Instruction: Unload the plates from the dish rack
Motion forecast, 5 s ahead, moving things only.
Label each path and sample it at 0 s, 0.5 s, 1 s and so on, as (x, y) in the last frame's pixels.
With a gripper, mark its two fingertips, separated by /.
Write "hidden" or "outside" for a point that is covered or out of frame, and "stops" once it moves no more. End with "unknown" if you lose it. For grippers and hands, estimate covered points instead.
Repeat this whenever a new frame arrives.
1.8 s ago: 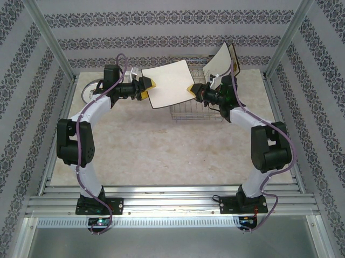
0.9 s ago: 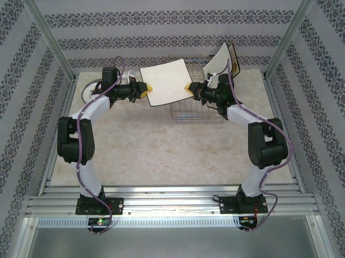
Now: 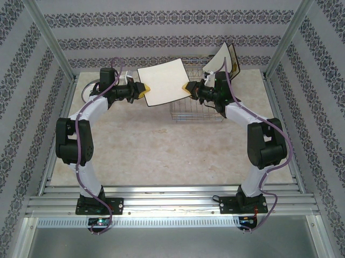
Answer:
white square plate: (164, 82) (165, 82) (161, 78) (153, 76) (139, 80) (132, 89) (134, 91) (134, 92) (135, 92) (137, 92) (139, 93)
robot's left gripper: (149, 90)/(149, 90) (150, 89)/(150, 89) (149, 87)/(149, 86) (137, 80)/(137, 80) (127, 90)/(127, 90) (118, 98)/(118, 97) (127, 100)/(127, 99) (129, 99)/(129, 99) (133, 100)/(133, 99) (139, 101)/(139, 100) (139, 107)/(139, 102)
robot's right gripper: (182, 88)/(182, 88) (179, 83)/(182, 90) (178, 78)/(187, 88) (200, 73)/(217, 78) (216, 86)/(237, 85) (218, 89)/(239, 88) (220, 90)/(240, 89) (220, 92)/(241, 90) (219, 93)/(240, 92) stops

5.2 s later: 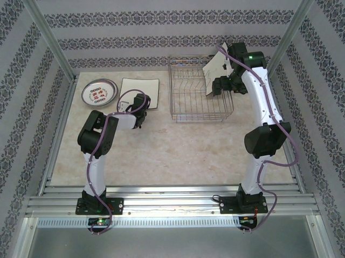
white square plate: (217, 69) (217, 69) (217, 69) (217, 69) (217, 69) (216, 69) (215, 68) (214, 68) (212, 67) (213, 68) (213, 76)
robot's left gripper: (139, 109)/(139, 101) (137, 112)/(141, 96) (130, 102)/(146, 92) (122, 84)/(142, 85) (115, 89)/(135, 90) stops
robot's right gripper: (218, 93)/(239, 92) (218, 93)/(239, 92) (220, 85)/(242, 84) (218, 70)/(239, 70) (214, 69)/(234, 69) (214, 65)/(233, 65) (216, 66)/(230, 67) (223, 65)/(226, 65) (221, 64)/(222, 64) (222, 64)/(223, 64) (230, 57)/(231, 57)

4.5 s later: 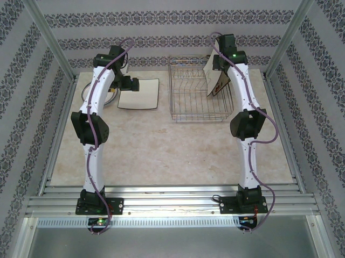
white square plate: (213, 68) (213, 76) (213, 85) (211, 92) (203, 95) (195, 97) (187, 87) (178, 80) (175, 75) (176, 77) (164, 74)
robot's left gripper: (115, 91)/(134, 91) (115, 91)/(134, 91) (115, 92)/(133, 91) (118, 95)/(137, 96) (120, 99)/(139, 100) (135, 97)/(152, 93) (157, 98)/(166, 89) (163, 87)/(165, 82) (163, 83)/(163, 82) (163, 84)/(163, 83) (152, 81)/(152, 80)
robot's right gripper: (223, 64)/(223, 64) (230, 57)/(232, 57) (237, 63)/(239, 63) (226, 97)/(227, 98) (218, 107)/(218, 108) (215, 104)/(215, 104) (208, 93)/(208, 93) (199, 84)/(199, 84) (196, 81)/(196, 82) (193, 73)/(199, 84) (212, 73)/(228, 80)

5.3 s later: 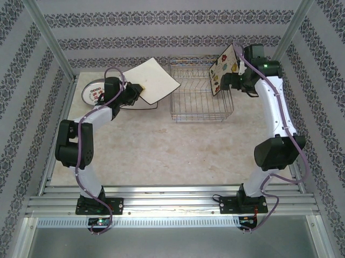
white square plate: (150, 81) (134, 82) (136, 86) (136, 90) (136, 92) (136, 93) (135, 95) (135, 96) (136, 95) stops
robot's left gripper: (142, 89)/(143, 88) (130, 91)/(130, 91) (135, 95)/(135, 94) (135, 99)/(135, 99) (137, 102)/(137, 101) (136, 104)/(136, 102) (137, 106)/(137, 104) (135, 107)/(136, 104) (137, 106)/(137, 104) (138, 107)/(140, 100) (137, 112)/(142, 104)
robot's right gripper: (225, 86)/(246, 89) (230, 93)/(251, 94) (229, 93)/(251, 93) (227, 95)/(248, 95) (225, 96)/(246, 96) (225, 97)/(245, 97) (224, 97)/(245, 96) (224, 97)/(244, 97) (224, 99)/(244, 99) (223, 100)/(244, 100) (222, 101)/(242, 101)

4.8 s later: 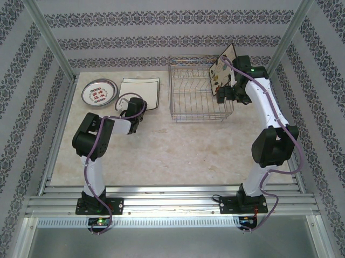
robot's left gripper: (138, 110)/(142, 103) (136, 115)/(142, 106) (137, 111)/(144, 102) (134, 110)/(145, 101) (124, 84)/(144, 82) (125, 90)/(144, 91) (123, 92)/(141, 92) (121, 93)/(140, 92) (122, 95)/(140, 94) (122, 98)/(140, 98) (121, 98)/(139, 97)
robot's right gripper: (222, 101)/(242, 101) (221, 99)/(240, 100) (221, 98)/(240, 99) (224, 97)/(244, 99) (228, 75)/(248, 78) (227, 66)/(245, 69) (227, 67)/(236, 70) (230, 68)/(231, 68) (229, 67)/(230, 67) (238, 59)/(239, 60) (240, 67)/(241, 67)

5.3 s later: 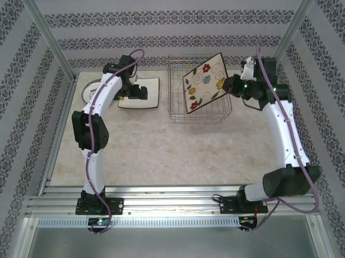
floral square plate: (205, 83) (191, 91) (190, 90) (189, 91) (183, 89) (177, 88) (169, 85) (150, 82) (134, 85) (134, 91) (132, 91)
robot's left gripper: (124, 99)/(143, 99) (129, 98)/(148, 99) (131, 100)/(149, 100) (155, 98)/(162, 91) (161, 92)/(164, 87) (162, 90)/(162, 90) (163, 91)/(163, 90) (138, 81)/(138, 80) (127, 98)/(127, 97) (131, 97)/(132, 96) (133, 100)/(133, 99)
robot's right gripper: (223, 85)/(224, 85) (210, 98)/(210, 99) (210, 98)/(210, 99) (209, 98)/(209, 98) (196, 97)/(196, 97) (192, 93)/(192, 93) (190, 85)/(196, 94) (207, 80)/(224, 86) (223, 95)/(244, 95) stops

